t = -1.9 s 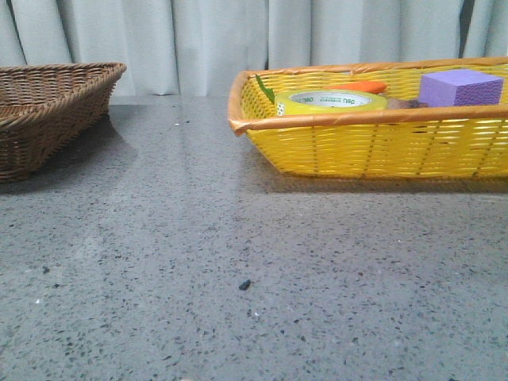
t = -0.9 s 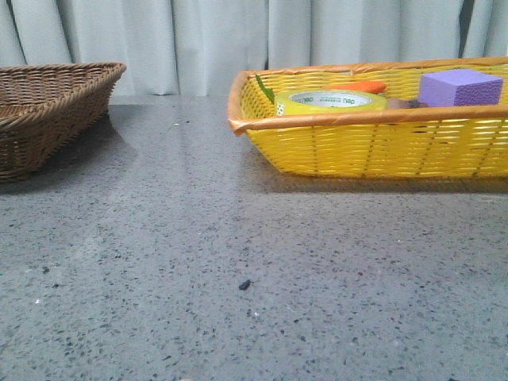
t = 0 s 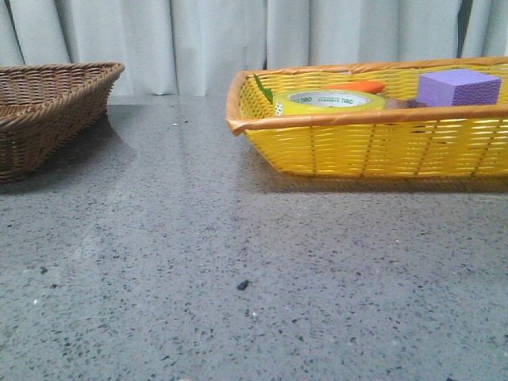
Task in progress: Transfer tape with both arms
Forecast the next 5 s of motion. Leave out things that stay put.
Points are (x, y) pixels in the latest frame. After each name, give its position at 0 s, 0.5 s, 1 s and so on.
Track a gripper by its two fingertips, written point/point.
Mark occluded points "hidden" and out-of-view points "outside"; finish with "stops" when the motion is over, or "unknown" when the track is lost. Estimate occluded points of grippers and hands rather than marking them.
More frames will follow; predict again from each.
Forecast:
right gripper: outside outside outside outside outside outside outside outside (312, 23)/(373, 25) (289, 90)/(344, 84) (285, 122)/(335, 115)

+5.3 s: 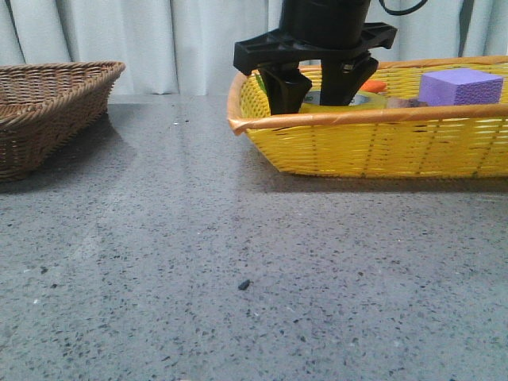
yellow tape roll: (330, 121) (352, 118) (322, 54) (205, 21) (140, 87) (138, 122) (133, 152) (129, 179) stops
right gripper: (286, 133)/(334, 126) (300, 135)/(319, 126) (265, 58)/(283, 49) (135, 14)/(157, 4) (65, 95)/(92, 83) (68, 137)/(95, 124) (66, 102)/(93, 94) (63, 64)/(91, 60) outside outside outside

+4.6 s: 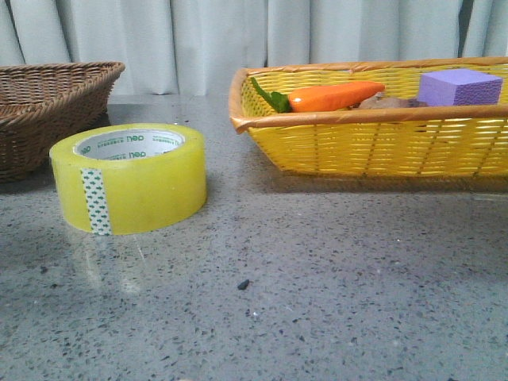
yellow tape roll: (129, 179) (129, 179) (129, 179) (129, 179) (129, 179) (129, 179) (130, 171) (136, 134) (141, 97) (140, 14) (14, 4)
left gripper: outside outside (142, 116)/(117, 111) (152, 138)/(126, 133) (159, 154)/(133, 148) (170, 177)/(144, 168) (180, 187)/(154, 176) (181, 143)/(157, 132) (183, 100)/(159, 89) (171, 12)/(150, 2) outside

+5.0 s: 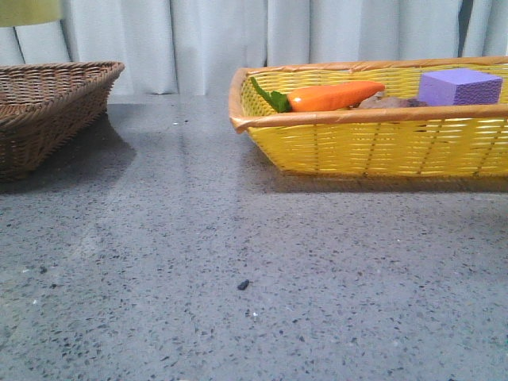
yellow tape roll: (14, 4) (3, 76) (6, 86) (9, 97) (11, 105) stops
left gripper: outside (6, 71)/(0, 67) (13, 49)/(2, 47) (19, 26)/(3, 27) (25, 9)/(5, 11) outside outside outside outside outside outside

